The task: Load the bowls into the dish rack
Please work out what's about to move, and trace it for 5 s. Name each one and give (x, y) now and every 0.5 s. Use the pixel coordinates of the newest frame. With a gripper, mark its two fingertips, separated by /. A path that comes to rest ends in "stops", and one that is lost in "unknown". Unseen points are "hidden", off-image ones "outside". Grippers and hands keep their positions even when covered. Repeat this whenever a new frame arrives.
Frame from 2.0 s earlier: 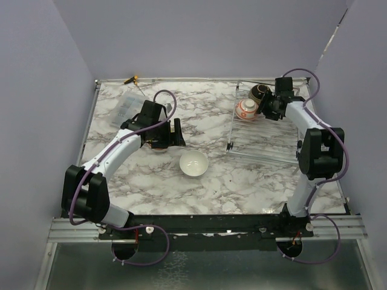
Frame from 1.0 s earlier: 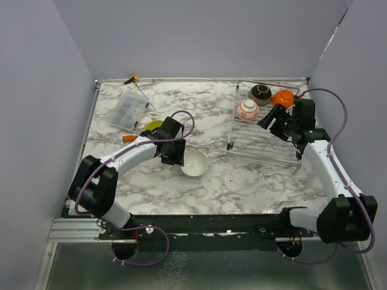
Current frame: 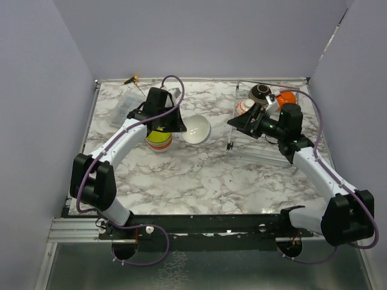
white bowl: (196, 129) (200, 126) (200, 124) (210, 122) (236, 112) hidden hidden hidden (273, 129) (273, 131) hidden
robot's left gripper: (186, 130)/(186, 130) (191, 127)/(191, 127) (191, 126)/(191, 126) (183, 123)/(196, 120) (176, 121)/(193, 119) (174, 123)/(192, 121) (173, 127)/(191, 124) stops
robot's right gripper: (228, 122)/(237, 128) (204, 122)/(211, 129) (202, 124)/(207, 131) (205, 119)/(214, 127) (239, 103)/(254, 108) (266, 113)/(283, 113) (271, 124)/(285, 121) (272, 126)/(287, 121) (267, 129)/(285, 122) (257, 127)/(277, 121) (260, 127)/(276, 127)

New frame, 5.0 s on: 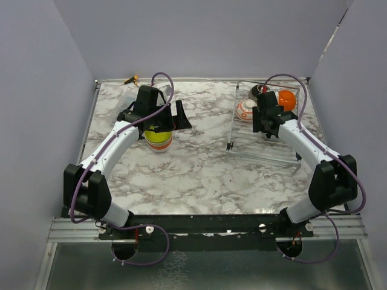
lime green bowl: (158, 132) (158, 132) (158, 132) (158, 132) (158, 132) (158, 132) (158, 132) (158, 132) (158, 132) (158, 132) (163, 125)
robot's left gripper: (173, 129)/(191, 126) (173, 130)/(191, 127) (173, 131)/(190, 128) (172, 132)/(189, 130) (163, 129)/(182, 126) (145, 127)/(165, 122) (144, 141)/(157, 137) (146, 133)/(152, 131) (139, 131)/(149, 128) (144, 135)/(144, 135) (142, 128)/(142, 128)
robot's right gripper: (260, 127)/(276, 127) (267, 132)/(281, 135) (269, 123)/(280, 125) (266, 119)/(276, 120) (264, 119)/(273, 120) (264, 111)/(276, 115) (254, 122)/(264, 128) (249, 125)/(258, 131) (250, 123)/(259, 130) (252, 122)/(260, 129) (253, 117)/(262, 124)

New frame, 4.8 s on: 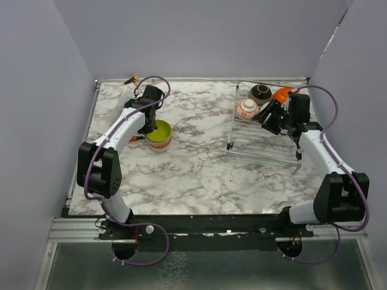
lime green bowl: (158, 132) (171, 116) (187, 100) (201, 104) (209, 107) (217, 112) (245, 116) (272, 127) (279, 133) (282, 135) (282, 138)
robot's left gripper: (144, 133)/(144, 133) (142, 122)/(143, 122) (175, 101)/(175, 100) (198, 108)/(198, 108) (199, 109)/(199, 109) (196, 112)/(203, 108) (188, 117)/(203, 111) (179, 120)/(196, 115) (174, 123)/(192, 119) (172, 125)/(190, 121) (171, 125)/(189, 122)
robot's right gripper: (253, 118)/(262, 125) (253, 117)/(262, 124) (235, 108)/(241, 115) (213, 108)/(218, 115) (211, 108)/(214, 115) (213, 112)/(218, 118) (241, 110)/(252, 115) (266, 127)/(280, 129) (275, 134)/(288, 133) (277, 134)/(289, 131) (273, 139)/(290, 135)

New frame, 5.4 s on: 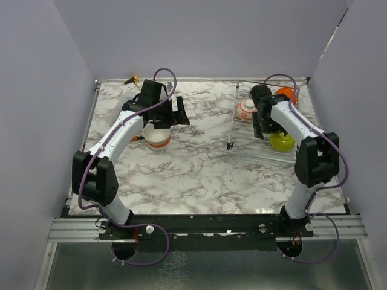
lime green bowl: (282, 140) (282, 141) (282, 137) (283, 134) (283, 135) (283, 135) (283, 135) (283, 135) (284, 135) stops
beige bowl: (158, 134) (158, 134) (158, 134) (158, 134) (158, 134) (158, 134) (159, 130) (162, 117) (171, 112) (183, 111) (196, 109)
robot's left gripper: (171, 126)/(189, 123) (170, 126)/(188, 122) (162, 124)/(181, 119) (138, 125)/(157, 116) (131, 140)/(148, 133) (141, 137)/(145, 136) (145, 135)/(146, 134) (145, 116)/(145, 116) (171, 112)/(171, 112) (185, 107)/(185, 107) (187, 108)/(187, 107)
robot's right gripper: (265, 138)/(285, 135) (269, 142)/(283, 144) (274, 139)/(286, 142) (276, 134)/(291, 139) (271, 125)/(288, 132) (264, 121)/(280, 129) (263, 119)/(279, 127) (260, 113)/(274, 121) (236, 111)/(244, 122) (212, 109)/(217, 120) (204, 111)/(209, 122)

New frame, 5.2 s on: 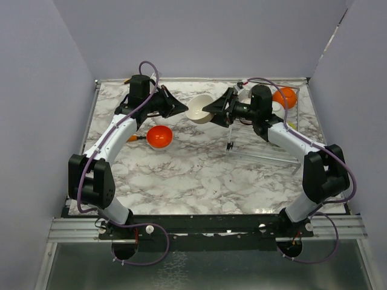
beige bowl: (200, 109) (202, 111) (229, 119) (258, 124) (263, 127) (262, 128) (259, 132) (257, 135) stops
robot's left gripper: (187, 108)/(187, 107) (186, 112)/(191, 107) (180, 116)/(193, 107) (172, 120)/(187, 112) (170, 122)/(186, 113) (169, 123)/(185, 115) (169, 124)/(185, 115) (169, 124)/(185, 115) (170, 125)/(186, 117) (170, 126)/(186, 117) (160, 132)/(177, 123)
robot's right gripper: (203, 110)/(207, 119) (203, 112)/(208, 120) (221, 115)/(233, 122) (250, 122)/(266, 125) (257, 126)/(273, 127) (255, 128)/(271, 125) (252, 134)/(268, 128) (249, 139)/(268, 131) (245, 135)/(265, 128) (246, 136)/(264, 136) (249, 137)/(265, 140)

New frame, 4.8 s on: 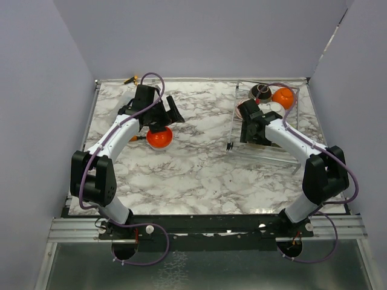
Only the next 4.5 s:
red-orange bowl: (159, 137) (159, 137) (159, 137) (159, 135) (162, 130) (173, 114) (182, 105) (185, 104) (186, 106) (187, 108)
robot's left gripper: (166, 129)/(183, 120) (145, 136)/(163, 126) (139, 147)/(152, 140) (148, 144)/(149, 144) (149, 137)/(149, 137) (163, 123)/(163, 122) (175, 109)/(176, 109) (178, 112)/(178, 112) (179, 113)/(179, 113) (178, 116)/(179, 116)
robot's right gripper: (248, 141)/(264, 143) (250, 135)/(264, 138) (247, 135)/(263, 137) (246, 127)/(262, 130) (242, 126)/(260, 128) (219, 118)/(234, 122) (194, 110)/(203, 115) (188, 107)/(196, 111) stops

